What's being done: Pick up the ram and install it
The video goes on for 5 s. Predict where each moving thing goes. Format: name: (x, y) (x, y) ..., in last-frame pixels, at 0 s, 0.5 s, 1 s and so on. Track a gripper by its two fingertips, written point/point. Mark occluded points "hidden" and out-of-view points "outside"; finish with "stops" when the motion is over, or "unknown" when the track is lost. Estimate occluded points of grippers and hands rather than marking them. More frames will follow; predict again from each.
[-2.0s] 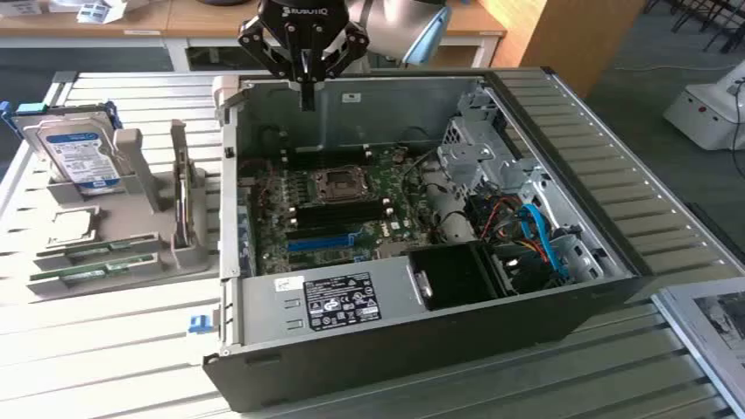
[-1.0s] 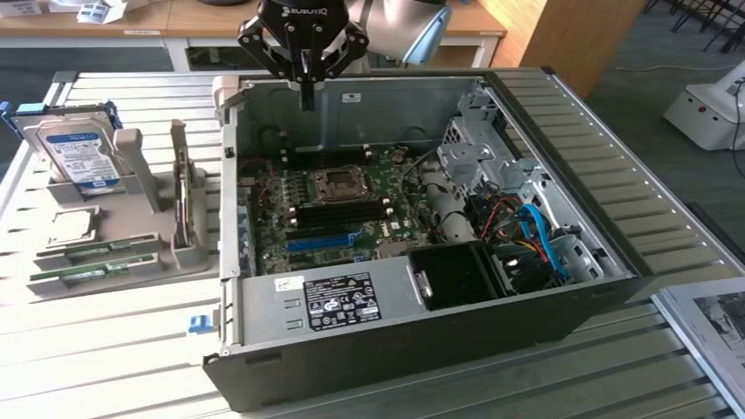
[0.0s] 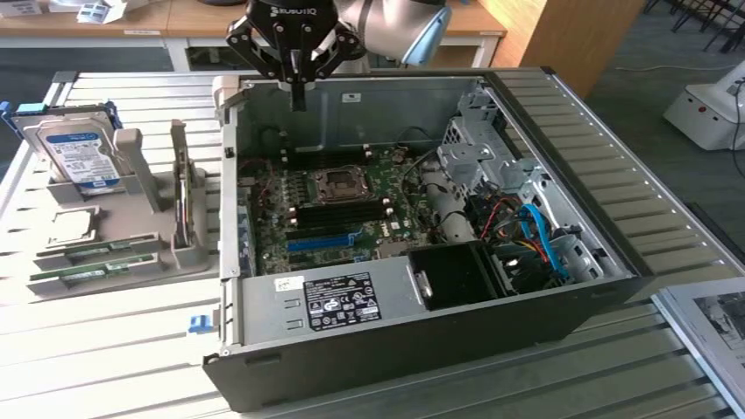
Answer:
black robot gripper: (296, 111)/(303, 111) (288, 111)/(295, 111) (280, 111)/(287, 111) (272, 111)/(279, 111) (264, 111)/(271, 111) (256, 112)/(263, 112) (244, 112)/(251, 112) (236, 113)/(243, 113) (227, 114)/(234, 113) (220, 114)/(228, 114) (213, 115)/(221, 114)

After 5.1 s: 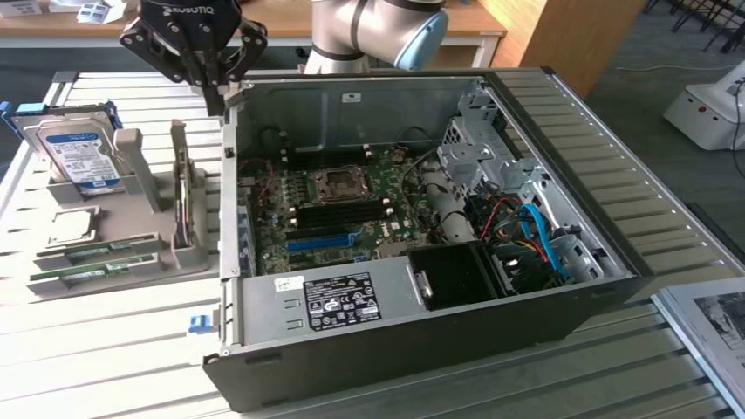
black robot gripper: (212, 115)/(220, 114) (204, 115)/(212, 114) (194, 116)/(202, 115) (185, 117)/(193, 115) (174, 117)/(183, 116) (164, 118)/(172, 117) (153, 119)/(161, 118) (142, 120)/(150, 118) (132, 120)/(140, 119) (121, 121)/(129, 120) (109, 122)/(118, 121)

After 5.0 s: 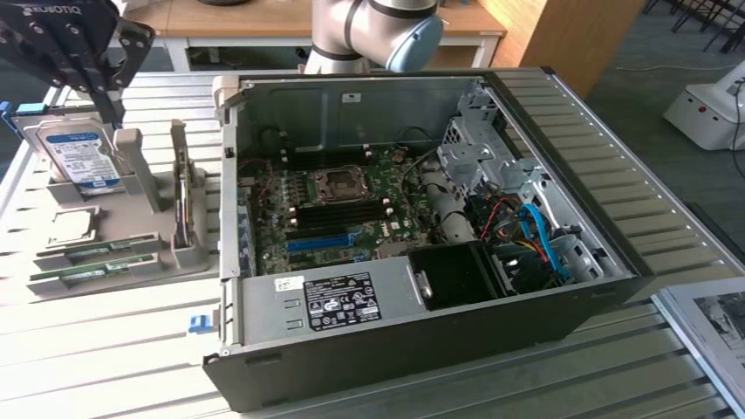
black robot gripper: (109, 122)/(118, 121) (99, 123)/(107, 122) (88, 124)/(96, 123) (77, 125)/(85, 123) (66, 125)/(75, 124) (56, 126)/(65, 125) (46, 126)/(55, 125) (36, 127)/(45, 126) (30, 128)/(39, 127) stops

